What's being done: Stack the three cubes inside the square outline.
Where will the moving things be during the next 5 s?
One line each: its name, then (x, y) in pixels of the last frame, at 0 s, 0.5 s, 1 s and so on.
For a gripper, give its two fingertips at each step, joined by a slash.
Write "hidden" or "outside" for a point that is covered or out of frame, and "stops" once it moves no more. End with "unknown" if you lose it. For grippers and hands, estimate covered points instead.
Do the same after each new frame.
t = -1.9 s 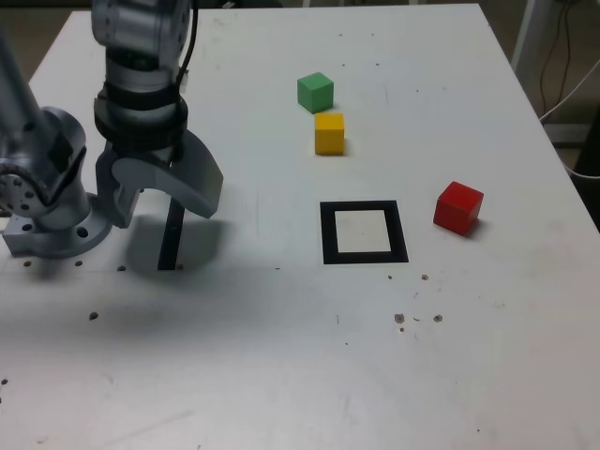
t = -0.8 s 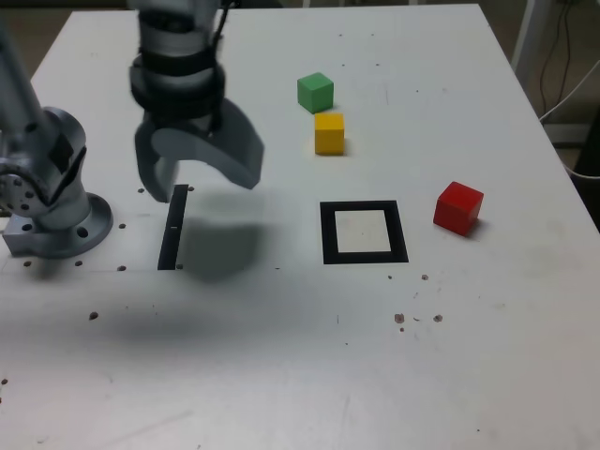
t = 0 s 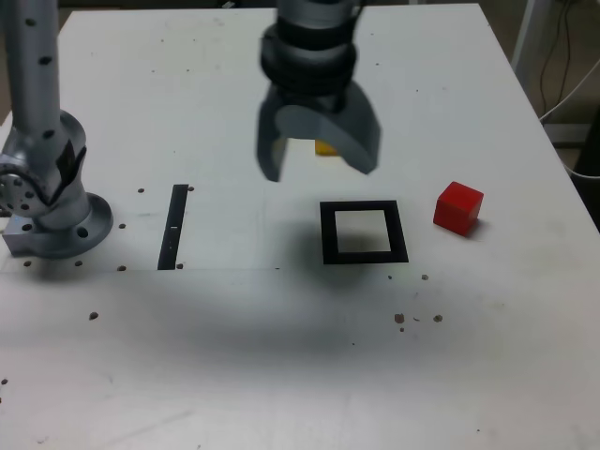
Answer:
red cube: (458, 208) (458, 208) (458, 208) (458, 208) (458, 208) (458, 208) (458, 208) (457, 208) (454, 207) (445, 204) (422, 197)
gripper: (366, 187)/(283, 169) (443, 191)/(358, 167) (500, 193)/(413, 168) (509, 206)/(427, 179) (510, 212)/(430, 185) (506, 225)/(434, 181) (497, 238)/(430, 194) (490, 241)/(433, 204) (463, 222)/(434, 203) (463, 223)/(434, 204) (446, 208)/(414, 191)

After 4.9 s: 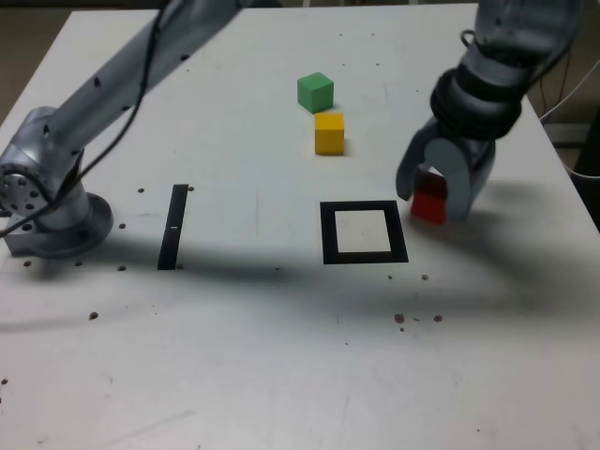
red cube: (431, 198) (386, 191) (359, 194) (359, 214) (364, 222) stops
gripper: (454, 218)/(423, 200) (396, 187)/(361, 175) (379, 205)/(343, 199) (377, 225)/(342, 219) (419, 236)/(342, 221) (413, 223)/(335, 210) (399, 142)/(325, 135) (382, 107)/(314, 101) (376, 119)/(309, 101) (371, 130)/(305, 112) (365, 160)/(305, 142)

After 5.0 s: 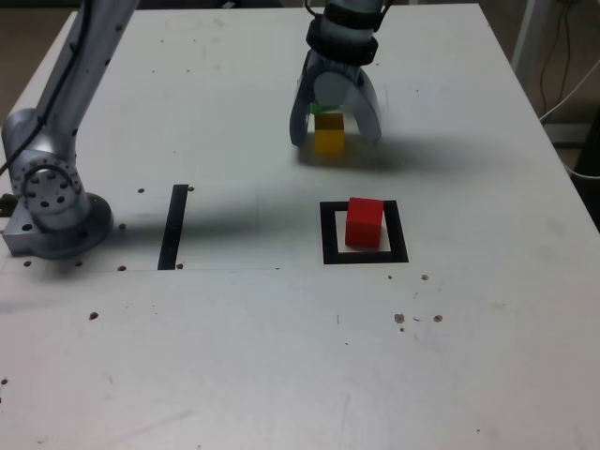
yellow cube: (329, 134) (329, 134) (324, 134) (325, 134) (334, 137) (347, 171) (356, 188) (361, 193) (365, 197) stops
gripper: (365, 160)/(305, 142) (329, 154)/(305, 147) (329, 154)/(305, 147) (335, 145)/(310, 138) (348, 161)/(319, 153) (358, 196)/(327, 187) (369, 214)/(339, 205) (406, 229)/(344, 210) (415, 230)/(336, 205) (408, 150)/(325, 135) (393, 105)/(320, 96)

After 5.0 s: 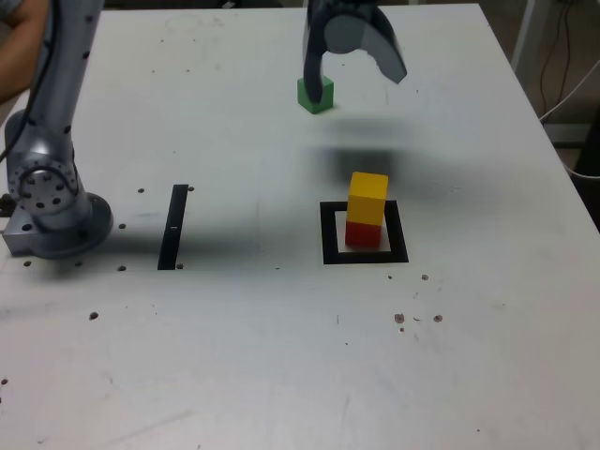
green cube: (315, 93) (315, 93) (315, 93) (315, 93) (315, 93) (315, 93) (316, 93) (314, 94) (317, 77) (329, 88) (342, 109)
gripper: (393, 105)/(320, 96) (383, 74)/(319, 69) (372, 73)/(311, 69) (355, 74)/(299, 73) (344, 85)/(292, 83) (339, 102)/(292, 98) (317, 105)/(297, 104) (317, 106)/(297, 105) (320, 89)/(298, 87) (331, 90)/(304, 87) (354, 126)/(323, 121)

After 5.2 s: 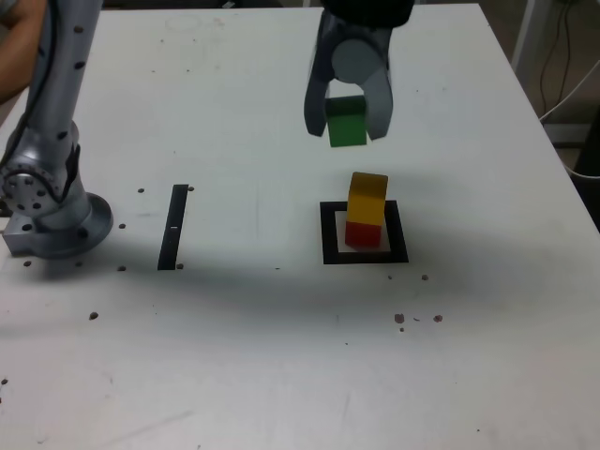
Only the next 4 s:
green cube: (346, 121) (354, 141) (361, 161) (363, 171) stops
gripper: (360, 139)/(328, 132) (372, 160)/(339, 151) (377, 182)/(344, 172) (408, 201)/(342, 180) (418, 205)/(334, 176) (427, 171)/(338, 148) (362, 154)/(275, 133) (276, 171)/(189, 158) (210, 218)/(128, 199)

